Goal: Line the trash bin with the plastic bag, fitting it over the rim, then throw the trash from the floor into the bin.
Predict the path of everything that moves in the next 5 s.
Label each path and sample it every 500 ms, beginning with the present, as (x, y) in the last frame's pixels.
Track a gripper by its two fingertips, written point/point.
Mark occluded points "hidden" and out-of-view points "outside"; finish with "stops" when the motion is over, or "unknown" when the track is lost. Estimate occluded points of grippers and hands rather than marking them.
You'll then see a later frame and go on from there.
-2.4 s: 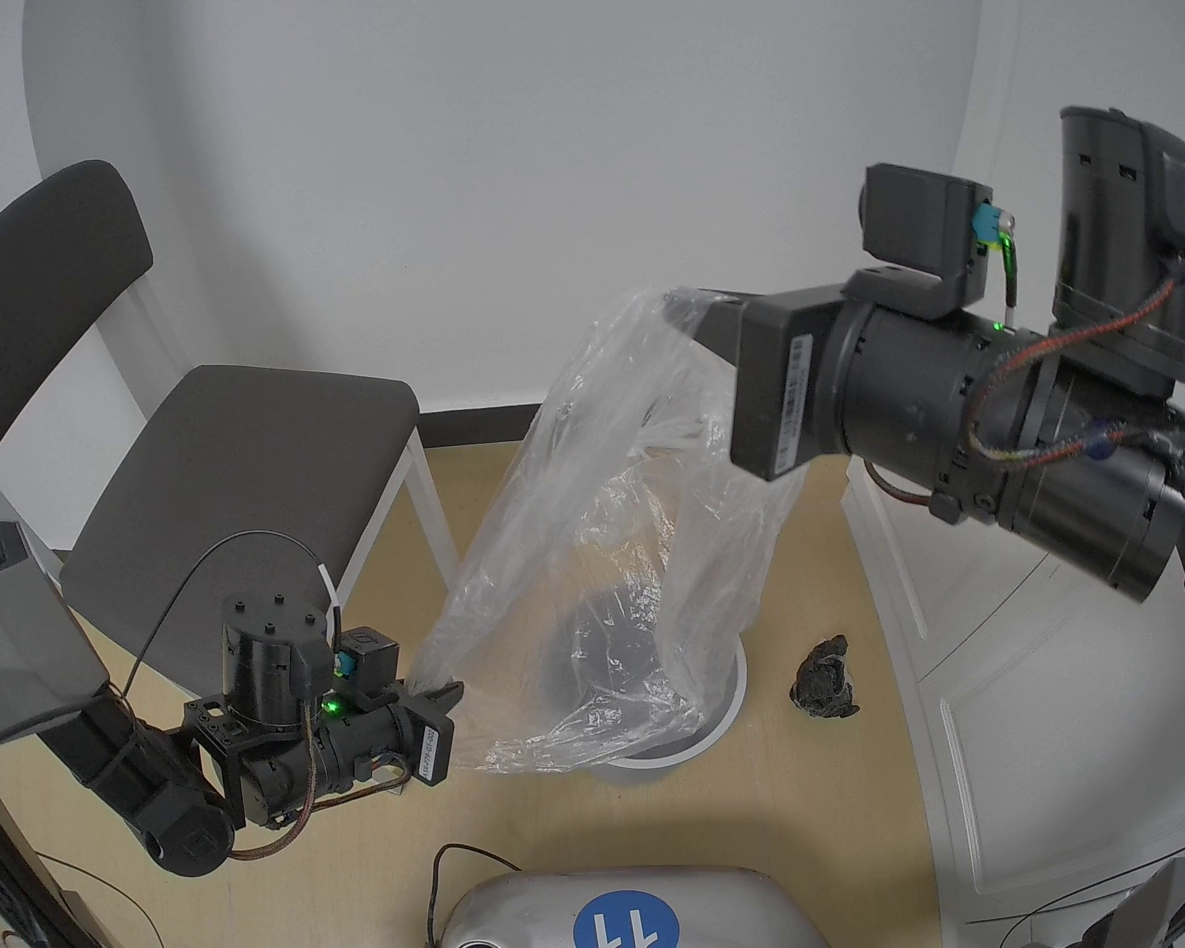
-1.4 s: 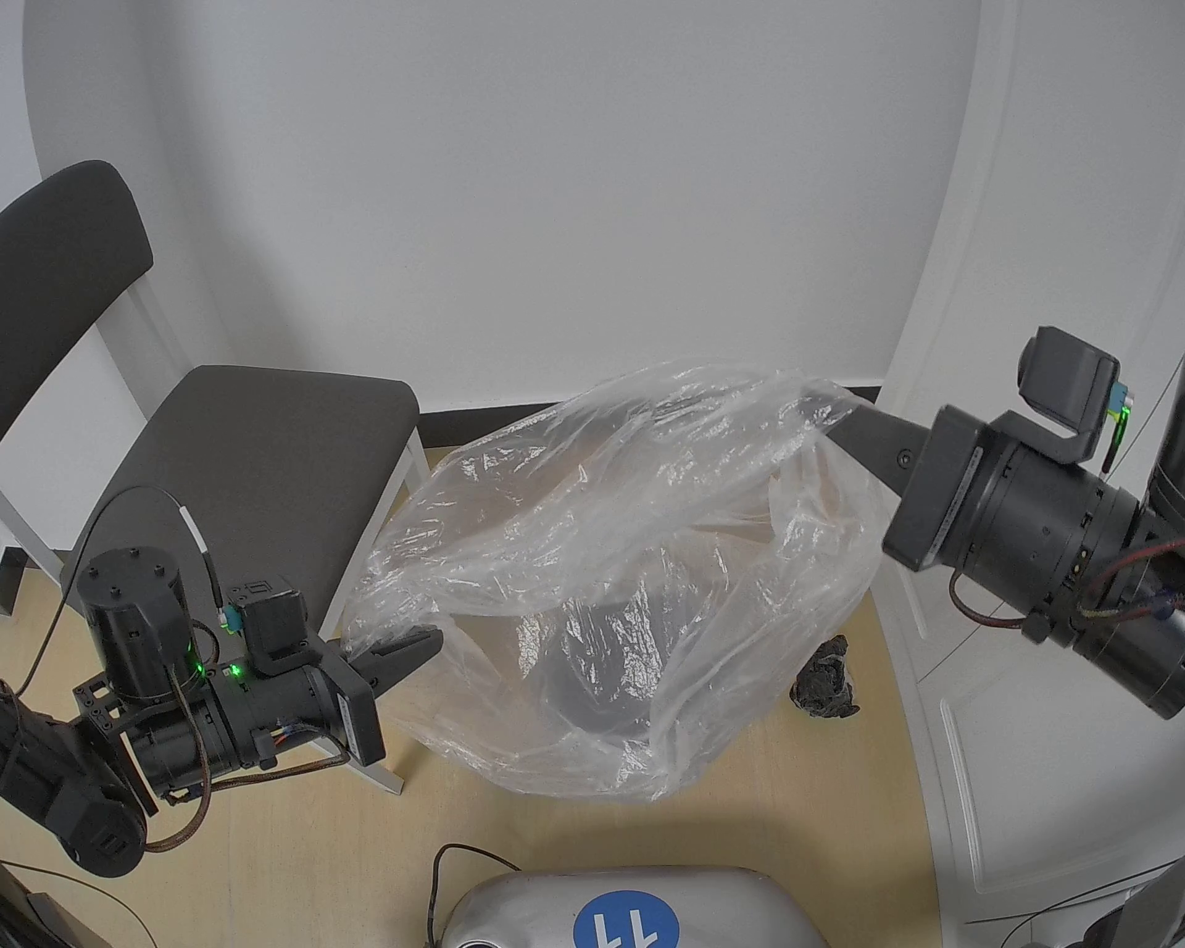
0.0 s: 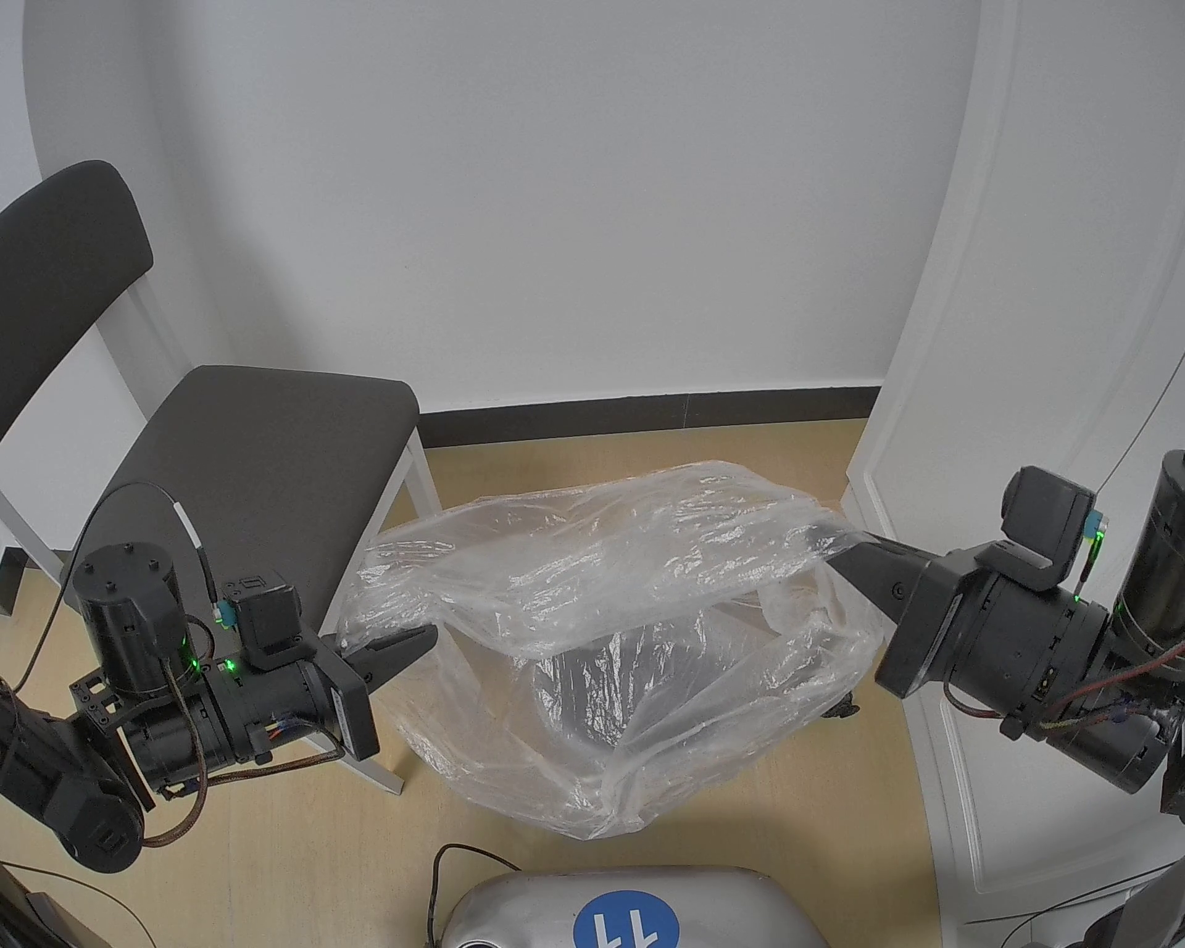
clear plastic bag: (615, 637) (604, 637) (588, 645) (576, 653) (570, 660) (563, 665) (562, 670) (564, 667) (564, 662) (569, 644) (577, 625)
robot's left gripper: (427, 631)/(432, 634) (420, 623)/(425, 627) (421, 622)/(426, 625) (409, 607)/(414, 610) (410, 606)/(415, 609) (407, 603)/(412, 606) (412, 612)/(417, 614) (413, 610)/(418, 613) (413, 609)/(418, 611) (410, 598)/(414, 601) (390, 564)/(394, 567)
robot's right gripper: (814, 533)/(819, 533) (811, 541)/(816, 540) (788, 564)/(793, 563) (772, 572)/(778, 572) (767, 586)/(773, 585) (765, 593)/(770, 592) (756, 602)/(762, 601) (760, 596)/(765, 596) (760, 592)/(765, 591) (758, 577)/(763, 577) (811, 554)/(816, 554)

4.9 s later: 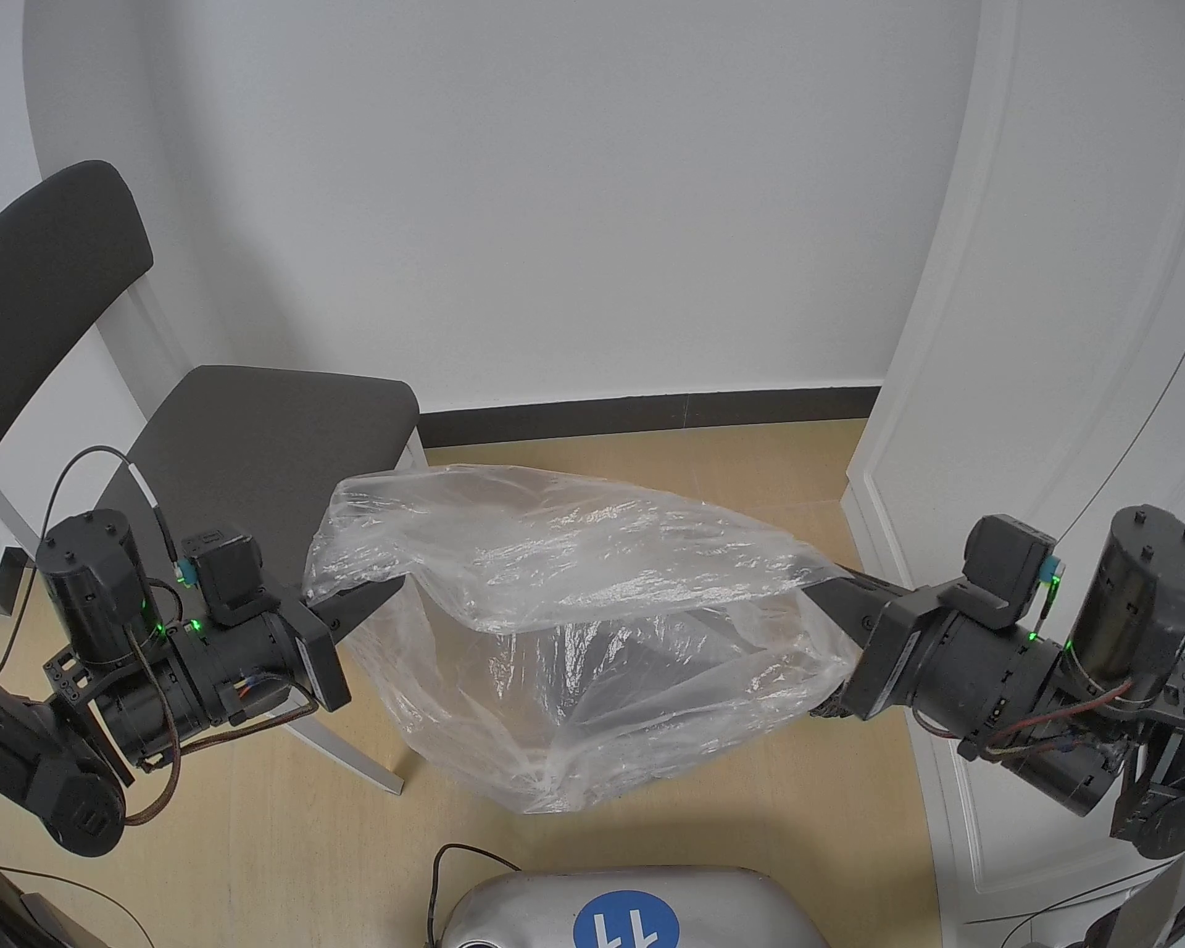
clear plastic bag: (576, 626) (580, 619) (584, 612) (585, 629) (608, 592) (617, 606) (619, 630) (625, 657) (650, 704) stops
robot's left gripper: (394, 572)/(399, 575) (368, 534)/(373, 537) (369, 522)/(374, 524) (409, 520)/(414, 522) (415, 518)/(420, 520) (413, 583)/(417, 585) (505, 537)/(510, 540) (657, 626)/(662, 630) (647, 622)/(651, 624) (650, 641)/(654, 642) (621, 627)/(625, 627)
robot's right gripper: (797, 565)/(802, 565) (864, 525)/(869, 525) (880, 524)/(885, 524) (840, 567)/(845, 566) (883, 541)/(888, 540) (886, 606)/(891, 605) (811, 521)/(816, 518) (675, 597)/(680, 594) (693, 637)/(697, 635) (689, 658)/(693, 657) (671, 643)/(674, 644)

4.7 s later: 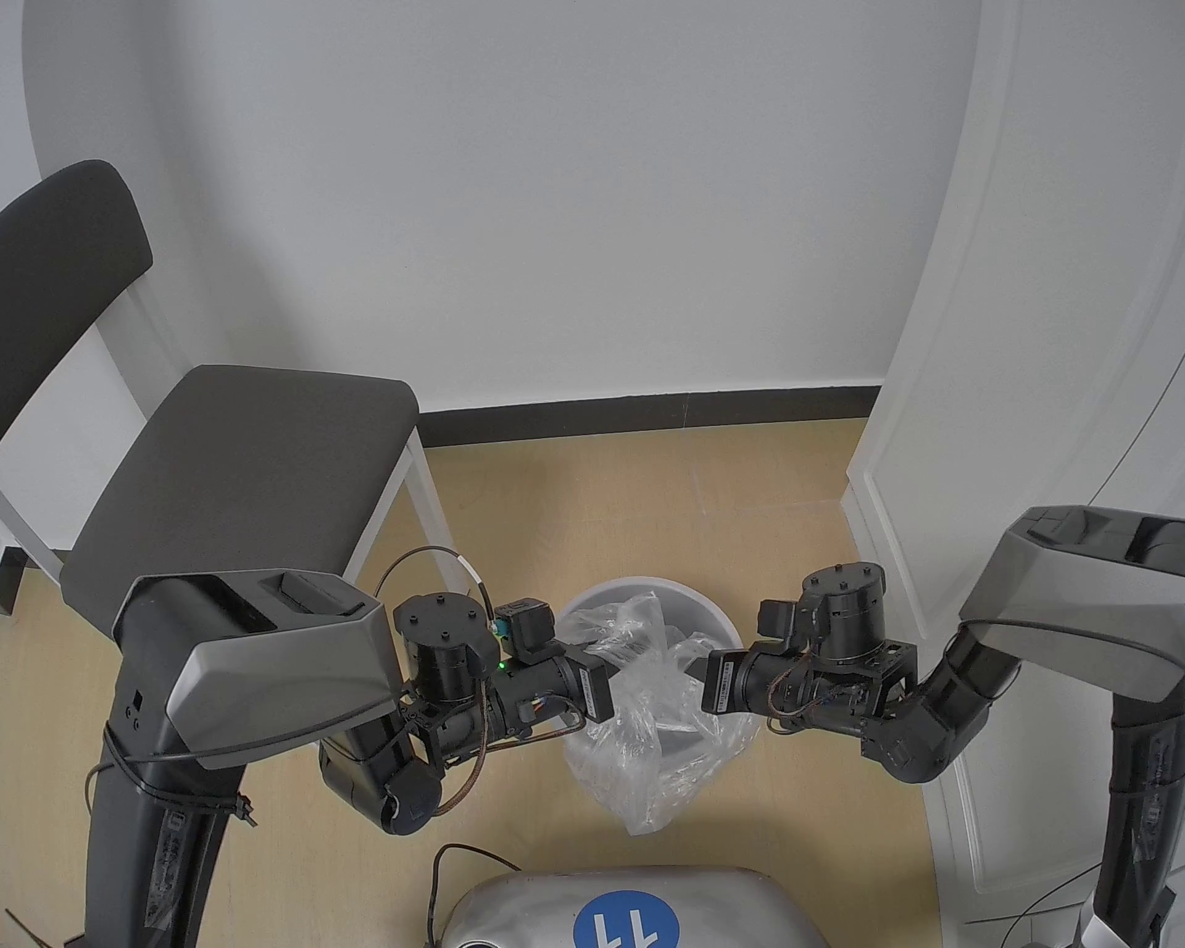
clear plastic bag: (652, 709) (643, 704) (641, 688) (627, 673) (624, 661) (630, 682) (635, 701) (640, 694) (637, 700) stops
robot's left gripper: (640, 640)/(644, 641) (607, 624)/(611, 625) (573, 602)/(576, 602) (507, 595)/(510, 596) (477, 605)/(481, 606) (493, 631)/(496, 632) (508, 639)/(512, 640) (500, 641)/(503, 642) (503, 637)/(507, 638) (511, 634)/(515, 636) (512, 631)/(515, 633)
robot's right gripper: (683, 665)/(686, 664) (677, 636)/(680, 636) (713, 621)/(716, 622) (755, 596)/(759, 596) (788, 599)/(791, 600) (800, 635)/(803, 635) (781, 660)/(784, 659) (811, 672)/(815, 670) (803, 686)/(810, 684) (808, 716)/(859, 668) (804, 705)/(838, 655)

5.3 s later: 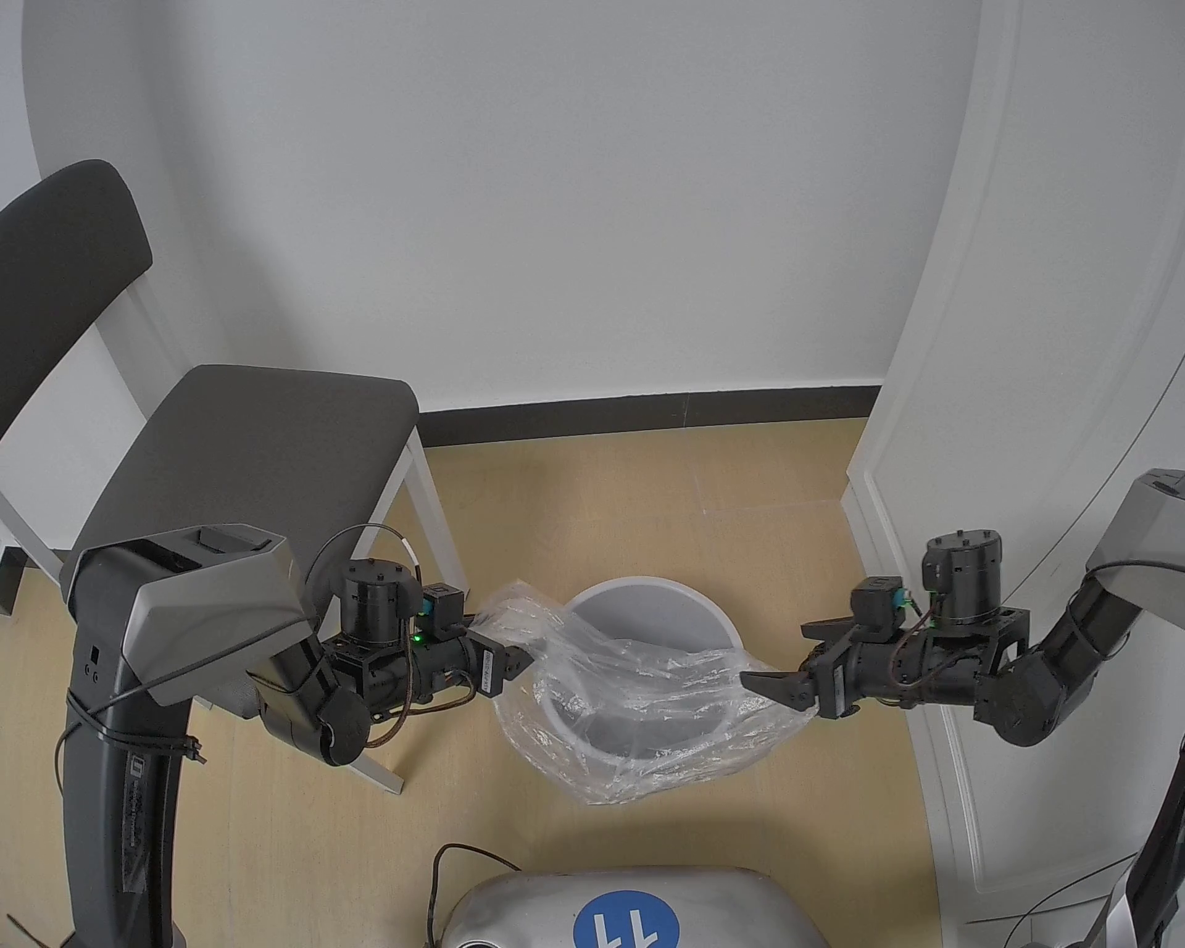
clear plastic bag: (635, 704) (633, 704) (630, 702) (636, 687) (645, 667) (651, 658) (657, 650) stops
robot's left gripper: (486, 622)/(541, 645) (474, 627)/(543, 657) (469, 615)/(539, 646) (470, 613)/(540, 645) (470, 608)/(541, 639) (473, 607)/(543, 637) (477, 603)/(546, 632) (465, 592)/(538, 621) (454, 556)/(531, 585) (460, 547)/(539, 561) (477, 563)/(559, 577)
robot's right gripper: (746, 677)/(804, 631) (661, 718)/(705, 627) (617, 739)/(652, 652) (645, 680)/(655, 662) (674, 568)/(677, 565) (657, 547)/(705, 509) (654, 582)/(718, 535) (679, 566)/(761, 532) (751, 566)/(842, 547) (737, 558)/(828, 539) (712, 598)/(795, 582)

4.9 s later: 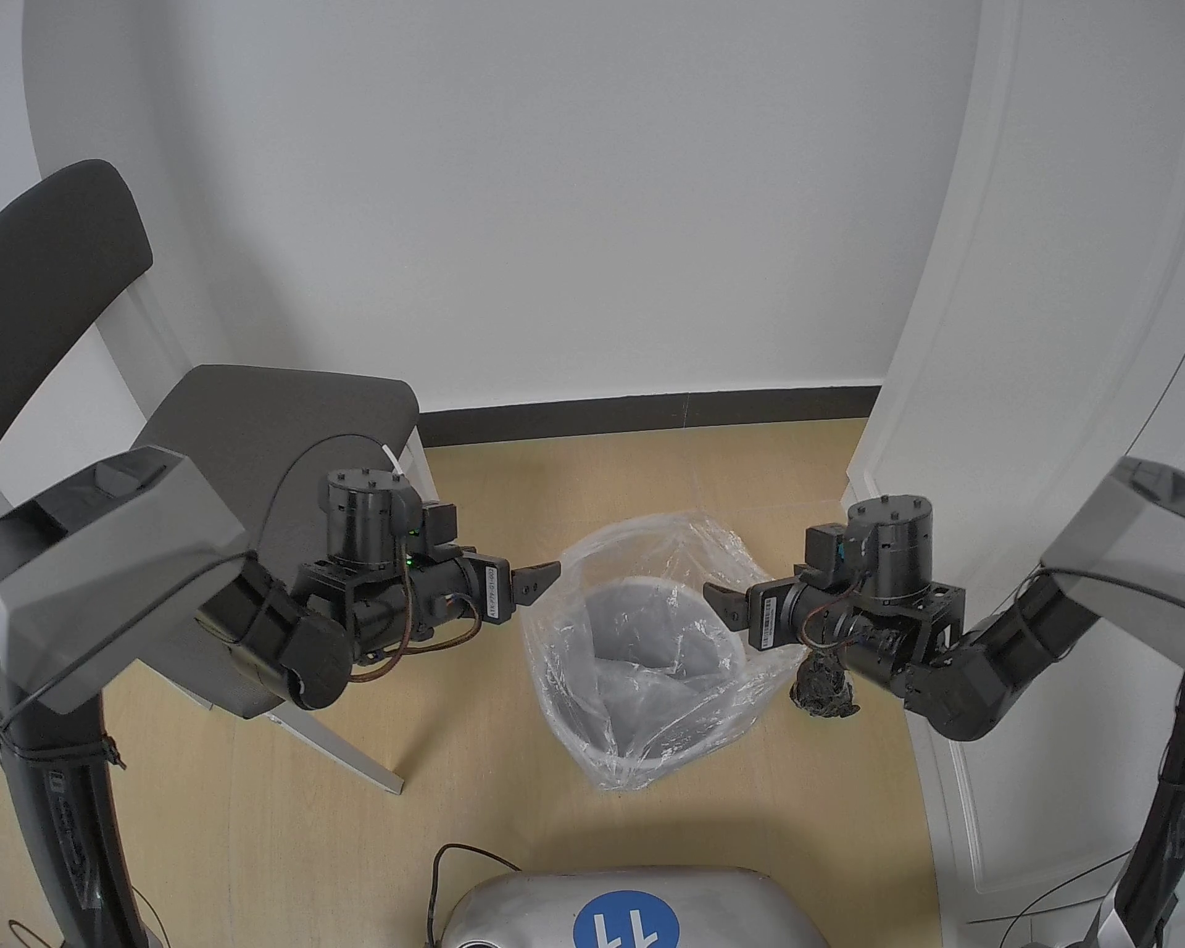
clear plastic bag: (657, 646) (653, 645) (648, 644) (645, 646) (646, 661) (647, 677) (647, 684) (646, 686) (644, 686) (642, 682) (638, 677)
robot's left gripper: (474, 556)/(555, 571) (494, 590)/(575, 603) (480, 566)/(557, 563) (474, 573)/(548, 569) (457, 612)/(531, 611) (440, 605)/(519, 617) (467, 608)/(549, 624) (483, 635)/(565, 655) (468, 661)/(549, 690) (451, 673)/(528, 703) (442, 676)/(517, 703)
robot's right gripper: (712, 588)/(797, 571) (752, 604)/(826, 594) (743, 573)/(813, 576) (741, 592)/(807, 597) (754, 628)/(821, 631) (768, 620)/(841, 610) (714, 656)/(791, 637) (700, 751)/(773, 708) (713, 785)/(783, 738) (711, 780)/(781, 736) (729, 749)/(800, 714)

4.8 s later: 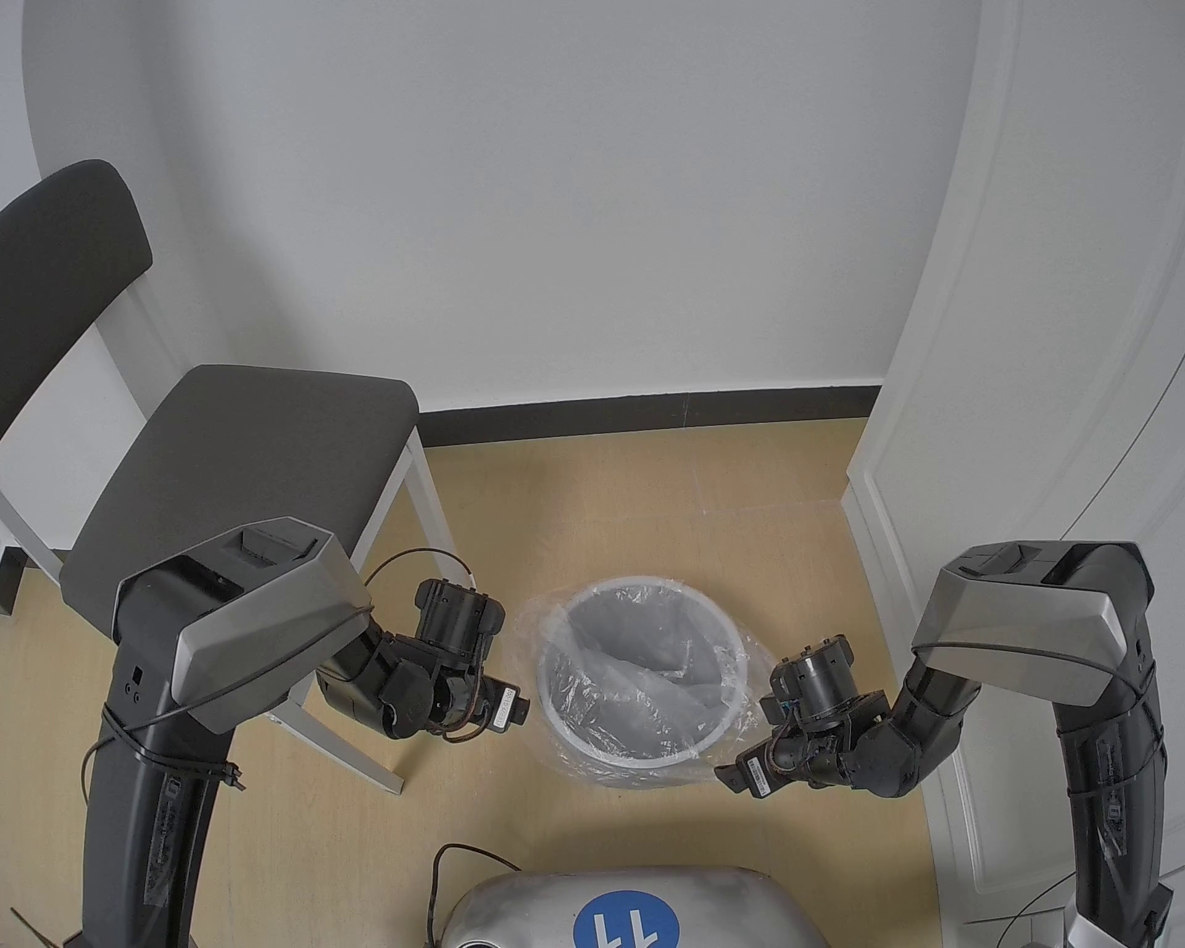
clear plastic bag: (641, 680) (631, 670) (620, 652) (632, 657) (636, 659) (635, 659) (632, 662) (630, 667) stops
round gray trash bin: (643, 676) (633, 667) (617, 642) (627, 650) stops
robot's left gripper: (445, 678)/(521, 705) (435, 665)/(510, 691) (436, 618)/(516, 638) (442, 610)/(523, 630) (441, 604)/(523, 624) (443, 602)/(525, 623) (443, 602)/(525, 623) (446, 600)/(529, 621) (497, 616)/(581, 629) (480, 646)/(563, 662) (446, 667)/(527, 698)
robot's right gripper: (723, 770)/(792, 730) (719, 719)/(793, 695) (704, 681)/(778, 664) (742, 718)/(812, 684) (758, 647)/(831, 616) (733, 647)/(808, 622) (758, 644)/(830, 623) (760, 675)/(829, 654) (748, 683)/(818, 663) stops

